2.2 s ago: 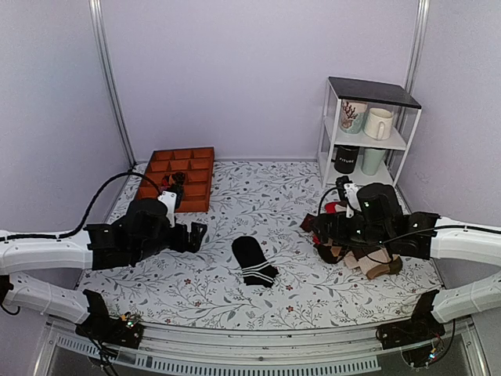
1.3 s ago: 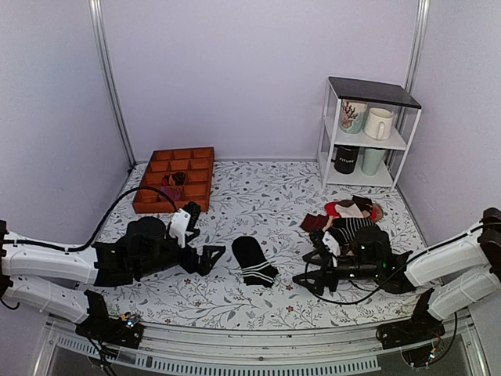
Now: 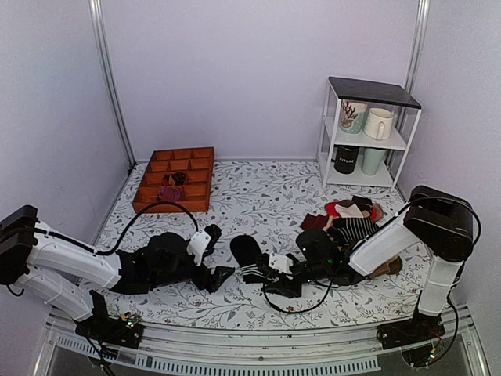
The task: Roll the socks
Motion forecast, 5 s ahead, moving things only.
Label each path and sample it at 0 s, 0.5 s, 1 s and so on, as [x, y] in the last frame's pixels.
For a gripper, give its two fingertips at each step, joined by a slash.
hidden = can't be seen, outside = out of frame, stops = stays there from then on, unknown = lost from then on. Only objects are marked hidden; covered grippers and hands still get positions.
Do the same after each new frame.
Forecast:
black socks with white stripes: [251, 260] [250, 265] [250, 268] [250, 268] [250, 268] [251, 269] [251, 271] [253, 272] stops
robot's left gripper: [214, 250]/[234, 270] [218, 253]/[236, 276] [232, 268]/[240, 290] [243, 272]/[248, 294] [247, 276]/[251, 298] [253, 282]/[256, 295] [255, 288]/[255, 288] [258, 290]/[258, 290] stops
robot's right gripper: [262, 289]/[264, 276] [258, 284]/[259, 283] [262, 287]/[263, 287] [261, 289]/[262, 288] [262, 289]/[262, 289] [263, 290]/[263, 290] [263, 291]/[265, 291] [270, 286]/[272, 277] [267, 297]/[266, 282] [265, 295]/[265, 287] [266, 298]/[267, 280]

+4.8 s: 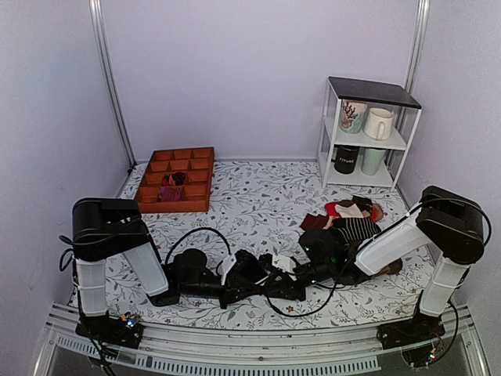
robot's left gripper: [257, 292]/[257, 292] [257, 292]/[257, 292] [257, 292]/[257, 292] [246, 288]/[250, 295] [231, 290]/[244, 314] [228, 288]/[240, 312] [241, 284]/[247, 300] [247, 293]/[251, 305] [252, 296]/[252, 296] stops
robot's right gripper: [264, 295]/[265, 285] [267, 297]/[268, 277] [268, 299]/[268, 288] [265, 295]/[265, 293] [255, 289]/[256, 289] [259, 295]/[260, 294] [259, 296]/[260, 296] [260, 298]/[260, 297] [260, 297]/[261, 296] [262, 287]/[262, 275] [260, 304]/[258, 287]

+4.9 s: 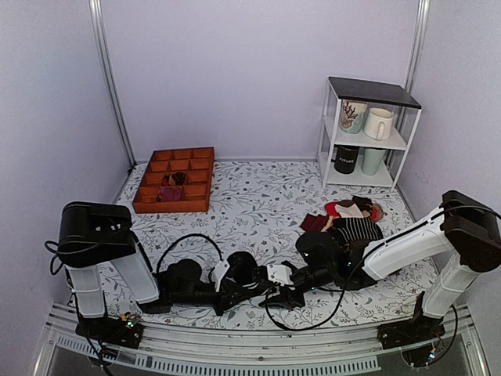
robot's left gripper: [250, 296]/[250, 296] [250, 296]/[250, 297] [249, 293]/[251, 297] [227, 293]/[239, 317] [231, 286]/[239, 305] [242, 291]/[246, 306] [246, 297]/[246, 297] [250, 300]/[250, 300] [252, 302]/[252, 303] stops
robot's right gripper: [260, 304]/[258, 287] [262, 300]/[261, 286] [262, 299]/[262, 294] [255, 297]/[255, 294] [254, 299]/[255, 297] [256, 302]/[257, 301] [257, 303]/[258, 301] [267, 296]/[267, 281] [261, 304]/[260, 288] [263, 304]/[263, 290] [261, 299]/[260, 284]

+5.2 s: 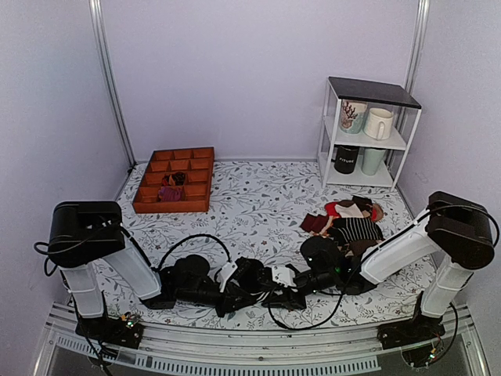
robot's left gripper: [253, 303]/[253, 303] [253, 303]/[253, 304] [245, 298]/[249, 304] [205, 275]/[224, 301] [230, 282]/[239, 308] [247, 286]/[252, 305] [240, 288]/[246, 305] [243, 295]/[244, 298] [249, 298]/[249, 298] [256, 302]/[256, 302] [256, 301]/[256, 302]
robot's right gripper: [262, 305]/[261, 291] [262, 303]/[261, 296] [254, 299]/[254, 297] [254, 298]/[255, 297] [256, 298]/[257, 298] [257, 298]/[257, 298] [257, 298]/[258, 298] [257, 299]/[258, 298] [264, 296]/[266, 291] [271, 309]/[271, 295] [271, 303]/[272, 287]

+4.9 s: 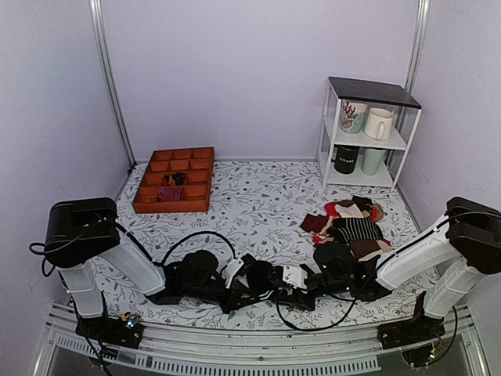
robot's left gripper: [256, 301]/[256, 302] [257, 302]/[257, 302] [257, 302]/[257, 303] [257, 303]/[257, 303] [256, 301]/[257, 302] [227, 282]/[237, 293] [225, 272]/[235, 295] [253, 285]/[256, 302] [253, 289]/[256, 302] [255, 290]/[256, 293] [260, 291]/[260, 292]
robot's right gripper: [272, 302]/[273, 286] [269, 302]/[270, 293] [271, 301]/[273, 286] [269, 306]/[269, 291] [269, 301]/[269, 296] [266, 300]/[267, 296] [265, 299]/[266, 297] [264, 299]/[265, 297] [264, 299]/[265, 297] [265, 299]/[266, 297] [268, 298]/[271, 292]

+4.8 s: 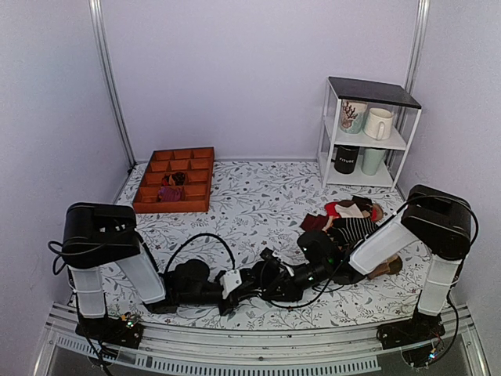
black socks with white stripes: [265, 282] [273, 281] [276, 280] [278, 280] [279, 281] [280, 282] [280, 283] [280, 283] [276, 283] [269, 281] [267, 282]
robot's left gripper: [256, 291]/[256, 292] [266, 294]/[266, 294] [269, 295]/[269, 295] [270, 295]/[270, 296] [250, 279]/[263, 303] [236, 259]/[248, 286] [271, 253]/[274, 265] [272, 269]/[275, 279] [268, 274]/[268, 274] [251, 274]/[251, 274] [234, 249]/[241, 258]
robot's right gripper: [265, 299]/[266, 297] [285, 295]/[289, 286] [278, 294]/[281, 281] [279, 294]/[280, 290] [277, 294]/[278, 292] [279, 295]/[280, 294] [280, 296]/[281, 295] [280, 296]/[280, 295] [280, 296]/[281, 295] [273, 294]/[274, 293] [271, 297]/[272, 296]

